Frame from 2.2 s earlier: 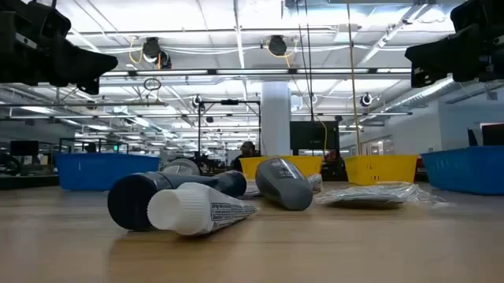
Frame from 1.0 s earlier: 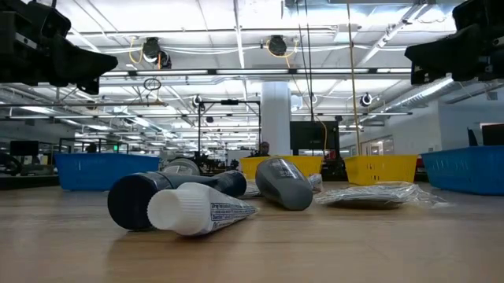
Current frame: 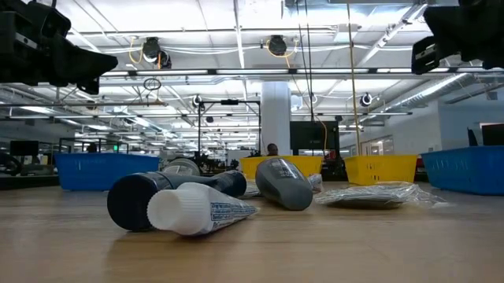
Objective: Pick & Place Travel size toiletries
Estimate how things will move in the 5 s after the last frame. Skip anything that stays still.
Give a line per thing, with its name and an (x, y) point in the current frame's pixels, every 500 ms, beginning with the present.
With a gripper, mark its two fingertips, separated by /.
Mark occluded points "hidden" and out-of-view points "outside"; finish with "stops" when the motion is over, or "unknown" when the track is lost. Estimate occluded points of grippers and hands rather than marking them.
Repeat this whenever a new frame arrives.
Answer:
round black brush in clear plastic bag: (376, 196) (376, 196) (376, 196) (376, 196) (376, 196) (376, 196) (376, 196) (376, 196) (375, 196) (372, 183) (376, 140)
robot's right gripper: (427, 28)/(427, 28) (393, 99)/(392, 99) (367, 104)/(367, 104) (341, 134)/(330, 138) (323, 122)/(316, 129) (320, 104)/(313, 112) (325, 119)/(318, 127) (388, 121)/(367, 119) (391, 178)/(346, 161) (371, 196)/(356, 186) (371, 98)/(371, 98)

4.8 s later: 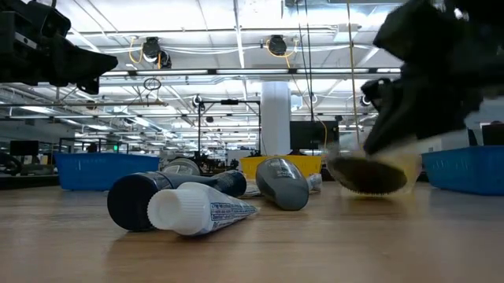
round black brush in clear plastic bag: (370, 170) (391, 89) (458, 118) (463, 118) (462, 119) (464, 120) (472, 124) (451, 116) (439, 105) (452, 129) (466, 139)
blue plastic basket: (468, 170) (468, 170) (468, 170) (468, 170) (468, 170) (468, 170) (468, 170) (468, 170) (467, 168) (462, 160) (458, 170)
robot's right gripper: (368, 138)/(367, 138) (389, 47)/(389, 48) (446, 90)/(446, 90) (444, 76)/(444, 76) (453, 102)/(453, 102) (445, 74)/(445, 74) (451, 77)/(451, 77) (453, 92)/(453, 92) (430, 48)/(430, 48) (448, 98)/(448, 98) (461, 113)/(461, 114)

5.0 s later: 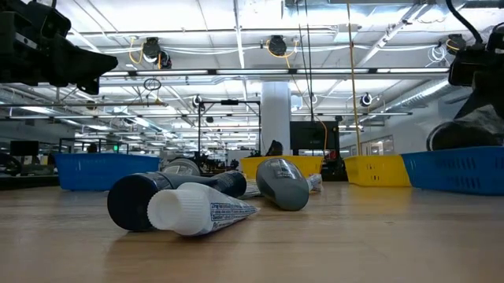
round black brush in clear plastic bag: (467, 138) (457, 145) hidden hidden hidden hidden hidden hidden hidden hidden hidden
small white toiletry tube: (310, 183) (310, 183) (310, 183) (310, 183) (310, 183) (310, 183) (310, 183) (310, 183) (310, 183) (310, 183) (347, 132)
robot's right gripper: (460, 112)/(460, 112) (451, 98)/(451, 107) (443, 87)/(442, 90) (452, 92)/(447, 104) (467, 153)/(467, 154) (453, 147)/(453, 147) (456, 148)/(456, 148) (364, 92)/(362, 94) (330, 158)/(314, 151) (316, 183)/(307, 178) (354, 127)/(355, 126)

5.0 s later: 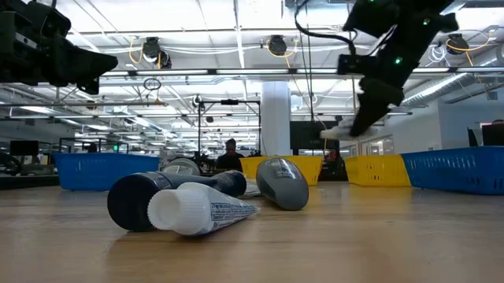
small white toiletry tube: (347, 132) (373, 156) hidden hidden hidden hidden hidden hidden hidden hidden hidden
gray toiletry bottle: (282, 184) (282, 184) (282, 184) (282, 184) (282, 184) (282, 184) (317, 182) (313, 175) (297, 167) (282, 158) hidden
robot's right gripper: (354, 127)/(355, 126) (367, 146)/(369, 146) (370, 160)/(375, 160) (348, 127)/(358, 128) (310, 55)/(300, 70) (278, 125)/(286, 130) (283, 181)/(299, 177) (327, 199)/(325, 182) (268, 119)/(277, 122) (269, 145)/(282, 149) (270, 146)/(284, 149)

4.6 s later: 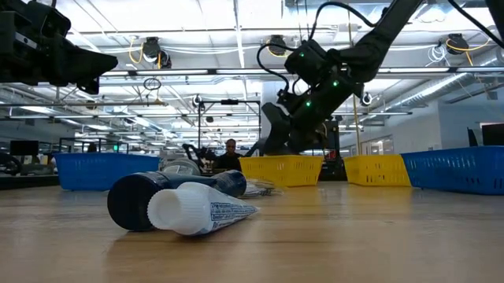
robot's left gripper: (118, 61)/(117, 60) (118, 61)/(117, 61) (118, 61)/(117, 61) (118, 61)/(117, 60) (118, 61)/(117, 61) (118, 61)/(117, 61) (117, 46)/(117, 46) (129, 37)/(129, 37) (139, 82)/(139, 81) (143, 140)/(152, 137) (131, 173)/(144, 173)
robot's right gripper: (270, 146)/(283, 150) (267, 142)/(281, 146) (253, 105)/(255, 105) (279, 136)/(276, 137) (282, 159)/(281, 154) (280, 151)/(282, 152) (257, 94)/(253, 102) (266, 95)/(262, 98) (272, 108)/(267, 111) (285, 118)/(282, 118) (309, 99)/(309, 99)

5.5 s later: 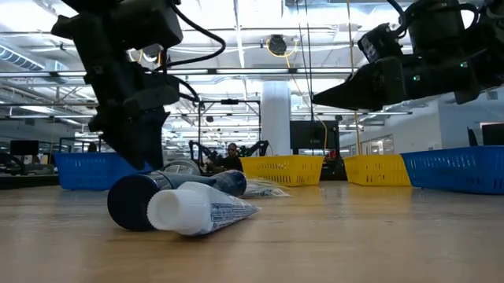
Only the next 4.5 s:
white tube with printed label: hidden (126, 186) (158, 149) (193, 123) (216, 121) (244, 121) (295, 129) (345, 136) hidden hidden
robot's left gripper: (144, 170)/(161, 168) (146, 196)/(154, 198) (154, 151)/(154, 151) (225, 133)/(225, 130) (249, 120)/(249, 117) (250, 119)/(250, 115) (251, 109)/(245, 71) (225, 116)/(235, 106) (219, 116)/(232, 107) (219, 117)/(233, 107)
robot's right gripper: (316, 94)/(315, 95) (316, 92)/(315, 94) (320, 96)/(314, 98) (281, 108)/(268, 100) (264, 129)/(249, 109) (256, 119)/(252, 113) (277, 126)/(273, 122) (353, 107)/(355, 105) (378, 141)/(383, 138) (375, 142)/(384, 136)

